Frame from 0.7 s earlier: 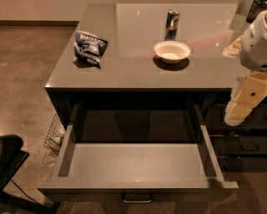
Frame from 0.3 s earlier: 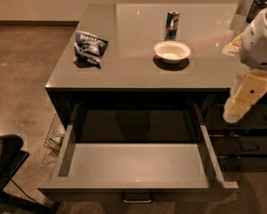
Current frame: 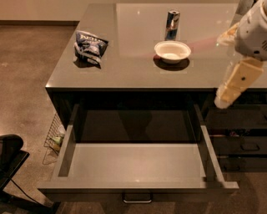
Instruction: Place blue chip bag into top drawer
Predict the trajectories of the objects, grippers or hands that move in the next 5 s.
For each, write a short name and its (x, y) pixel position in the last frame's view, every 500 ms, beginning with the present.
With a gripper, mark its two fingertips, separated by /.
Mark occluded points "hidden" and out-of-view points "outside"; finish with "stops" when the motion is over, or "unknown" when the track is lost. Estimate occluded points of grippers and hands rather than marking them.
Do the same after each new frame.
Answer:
blue chip bag: (90, 48) (90, 48) (90, 48) (90, 48) (90, 48) (90, 48) (90, 48) (86, 49) (82, 51) (93, 49) (104, 53)
robot gripper: (220, 104)/(218, 41) (183, 75)/(196, 20) (142, 57)/(164, 8) (139, 52)/(164, 4) (119, 52)/(140, 9) (95, 57)/(110, 21) (80, 64)/(92, 34) (79, 61)/(87, 40) (78, 57)/(83, 45) (90, 48)/(95, 38) (103, 52)/(108, 40)

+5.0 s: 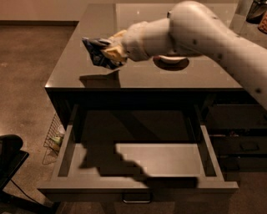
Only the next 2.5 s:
blue chip bag: (104, 53) (125, 82) (146, 112) (152, 119) (158, 126) (162, 130)
robot gripper: (103, 52)/(108, 40) (124, 81)/(132, 70) (145, 110)/(155, 100) (150, 117)/(159, 108) (155, 125)/(163, 115) (158, 130)/(166, 120)

